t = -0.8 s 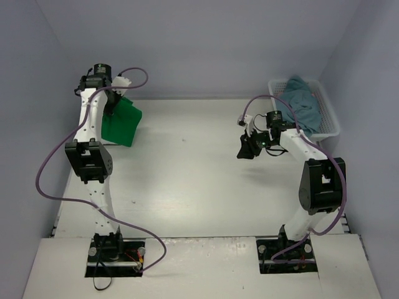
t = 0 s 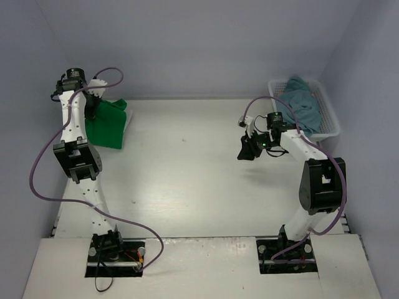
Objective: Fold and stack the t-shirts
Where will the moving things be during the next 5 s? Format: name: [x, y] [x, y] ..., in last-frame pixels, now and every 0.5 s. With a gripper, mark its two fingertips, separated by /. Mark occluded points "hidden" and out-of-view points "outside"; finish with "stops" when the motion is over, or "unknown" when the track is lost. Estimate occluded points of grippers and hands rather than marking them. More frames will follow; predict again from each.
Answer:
robot's left gripper: [90, 120]/[91, 120] [90, 122]/[91, 122] [82, 115]/[91, 118] [79, 114]/[89, 117] [82, 112]/[92, 114] [84, 97]/[95, 99] [91, 107]/[102, 109] [92, 108]/[104, 110] [87, 97]/[100, 99] [100, 97]/[113, 99] [122, 143]/[133, 146]
robot's right gripper: [238, 158]/[239, 156] [240, 160]/[241, 158] [241, 161]/[242, 159] [241, 162]/[242, 160] [241, 162]/[242, 160] [241, 162]/[242, 160] [241, 162]/[242, 160] [241, 162]/[242, 160] [241, 161]/[242, 160] [251, 149]/[255, 144] [256, 149]/[263, 144]

